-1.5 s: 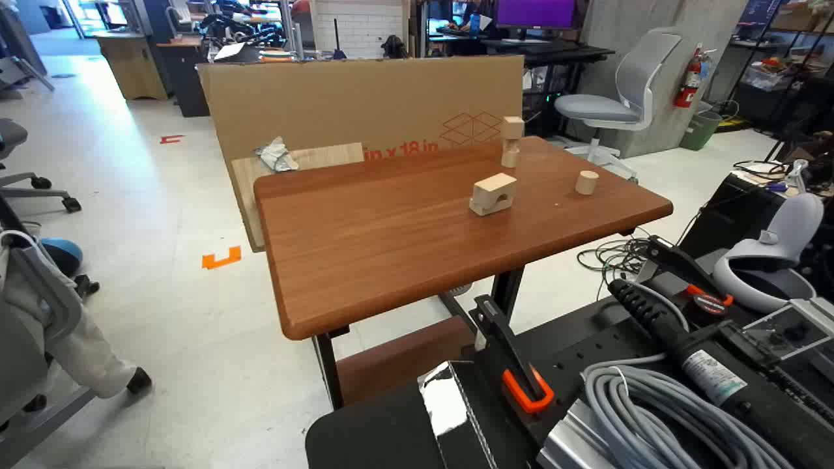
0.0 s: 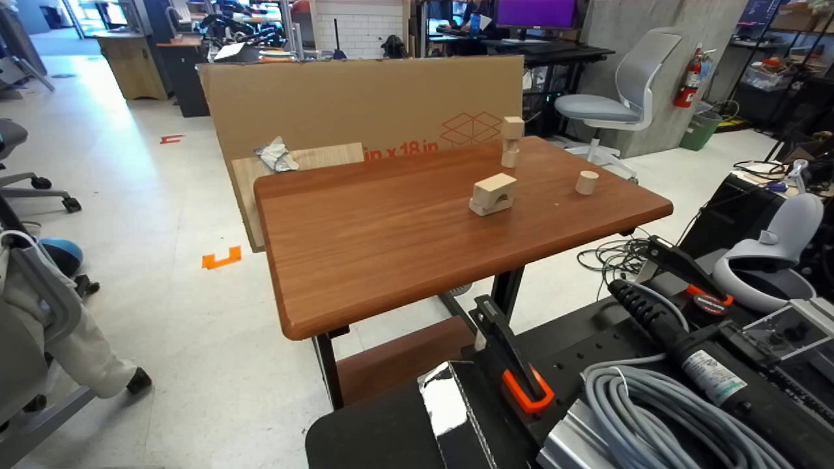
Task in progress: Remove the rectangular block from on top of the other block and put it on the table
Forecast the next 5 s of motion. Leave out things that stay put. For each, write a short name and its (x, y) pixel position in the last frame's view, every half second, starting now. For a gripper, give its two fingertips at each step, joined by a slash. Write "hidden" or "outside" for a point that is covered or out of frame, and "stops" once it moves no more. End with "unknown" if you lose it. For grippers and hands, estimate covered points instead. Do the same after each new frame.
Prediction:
wooden arch block: (494, 191) (494, 191) (494, 191) (494, 191) (494, 191) (494, 191) (493, 189) (492, 182) (472, 147) (450, 117) (447, 125)
gripper: outside (670, 17)/(621, 33) (609, 93)/(566, 114) (567, 124)/(525, 143) (542, 145)/(501, 162) (520, 163)/(481, 180) (515, 173)/(477, 191) (513, 182)/(486, 195) (488, 144)/(457, 154) (463, 100)/(430, 108) (465, 127)/(433, 135)

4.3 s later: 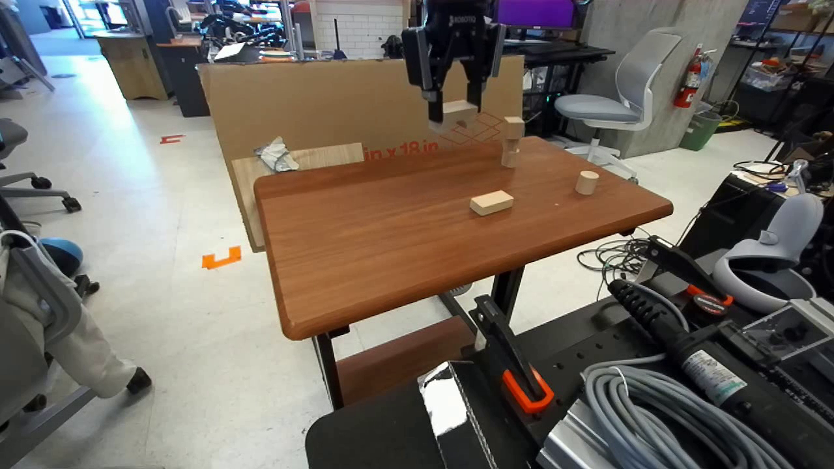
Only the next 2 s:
wooden arch block: (453, 116) (447, 119) (448, 136) (452, 156) (453, 168)
gripper: (472, 112)/(439, 121) (463, 111)/(430, 118) (464, 144)/(433, 152) (468, 161)/(438, 169) (475, 156)/(435, 168)

